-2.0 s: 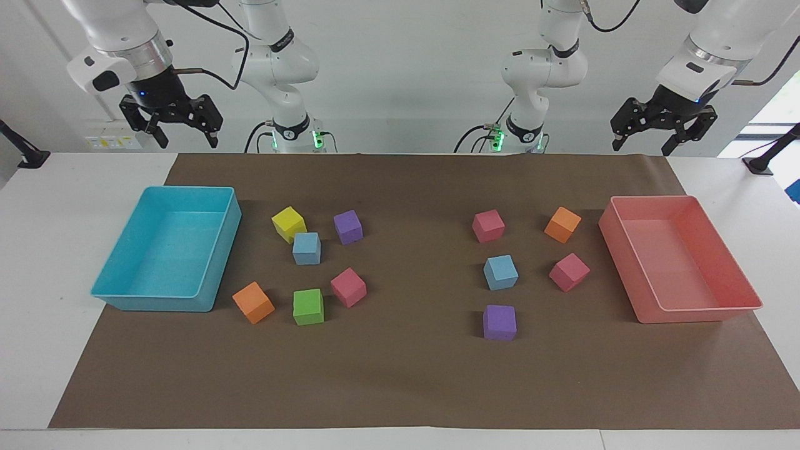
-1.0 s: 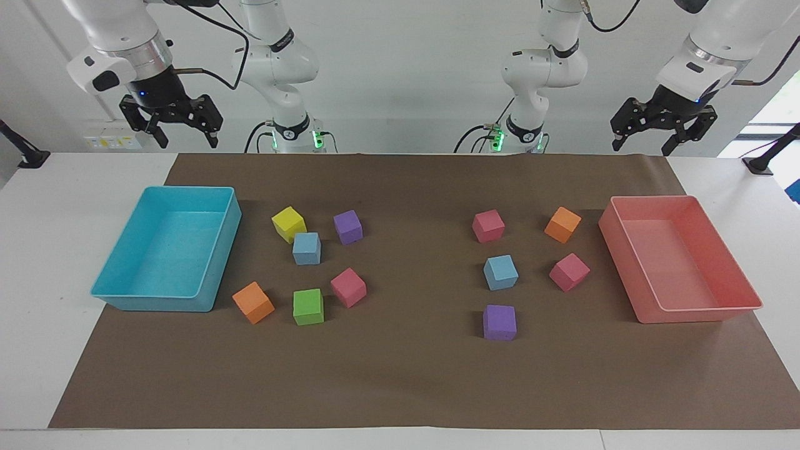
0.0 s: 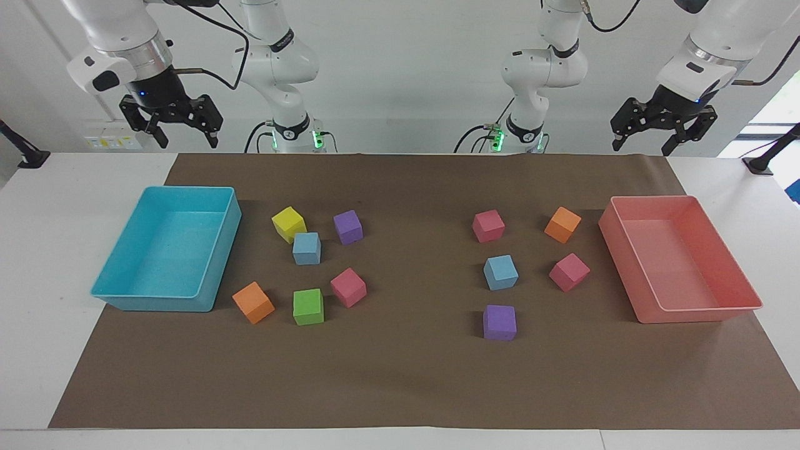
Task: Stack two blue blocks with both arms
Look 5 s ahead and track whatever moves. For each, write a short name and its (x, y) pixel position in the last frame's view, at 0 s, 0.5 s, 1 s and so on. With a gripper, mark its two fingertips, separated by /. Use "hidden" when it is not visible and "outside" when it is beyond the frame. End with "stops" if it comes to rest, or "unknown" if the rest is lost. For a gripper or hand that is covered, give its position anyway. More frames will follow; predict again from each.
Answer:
robot's right gripper: (166, 144)/(213, 145) (166, 144)/(213, 145) (166, 144)/(213, 145) (166, 144)/(213, 145) (166, 144)/(213, 145) (166, 144)/(213, 144) (190, 151)/(235, 150) (244, 185)/(286, 182) (274, 221)/(310, 220) (282, 240)/(315, 240) (288, 247)/(321, 249)

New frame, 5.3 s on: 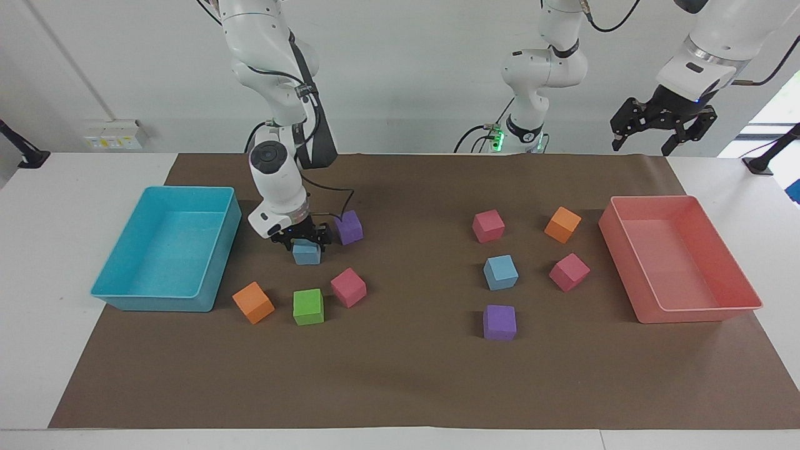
light blue block: (306, 249) (306, 249) (311, 242) (333, 237) (371, 242) (412, 250) (418, 253) stops
robot's right gripper: (289, 248)/(322, 250) (296, 251)/(316, 252) (293, 241)/(314, 242) (326, 238)/(348, 236) (382, 246)/(404, 245) (401, 251)/(422, 250) (406, 257)/(427, 256) (407, 258)/(427, 257) (407, 259)/(428, 257) (403, 255)/(437, 253) (379, 248)/(415, 246)

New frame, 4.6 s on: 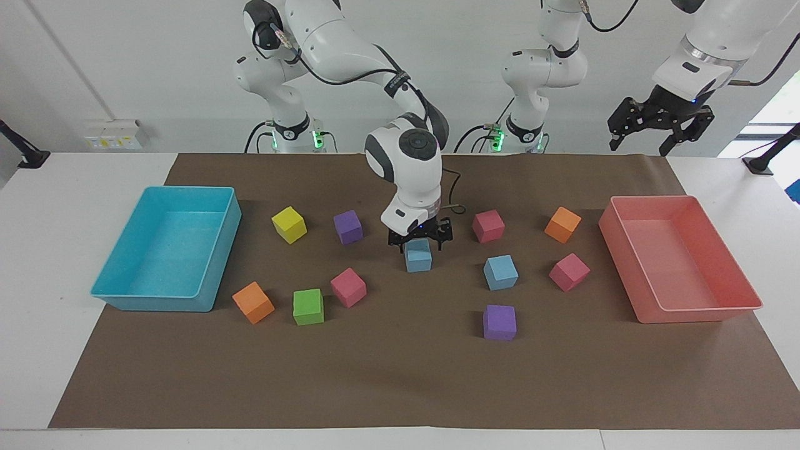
robot's left gripper: (617, 147)/(663, 152) (613, 154)/(659, 158) (581, 181)/(624, 185) (561, 201)/(602, 203) (528, 224)/(566, 225) (498, 251)/(534, 250) (493, 267)/(527, 263) (489, 274)/(522, 270) (486, 275)/(519, 271) (486, 275)/(516, 272) (492, 277)/(512, 275)
robot's right gripper: (402, 252)/(436, 249) (369, 248)/(406, 245) (367, 250)/(393, 246) (386, 248)/(386, 247) (382, 250)/(383, 250) stops

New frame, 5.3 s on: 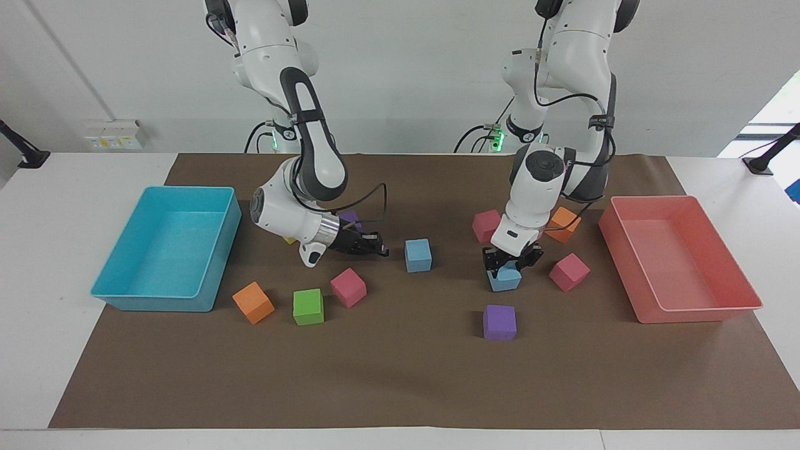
light blue block: (504, 274) (502, 271) (447, 245) (435, 244) (425, 243) stops
robot's left gripper: (495, 277)/(514, 275) (472, 263)/(491, 261) (438, 247)/(458, 245) (426, 248)/(446, 247) (417, 245)/(437, 244) (411, 247)/(431, 246) stops

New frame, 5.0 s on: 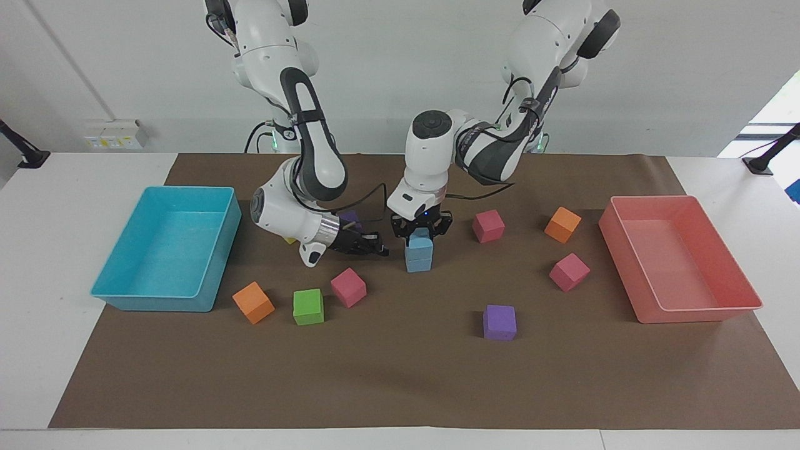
robot's left gripper: (409, 246)/(429, 244) (409, 245)/(429, 244) (403, 244)/(436, 241) (402, 243)/(437, 240) (433, 225)/(470, 224) (516, 216)/(557, 217) (591, 189)/(635, 193) (623, 165)/(668, 168) (614, 165)/(659, 168) stops
robot's right gripper: (386, 254)/(386, 254) (386, 254)/(386, 254) (386, 254)/(386, 254) (386, 254)/(386, 254) (384, 255)/(384, 255) (368, 248)/(369, 248) (315, 242)/(334, 236) (265, 230)/(303, 224) (215, 209)/(258, 206) (206, 180)/(250, 180) (186, 153)/(232, 156)

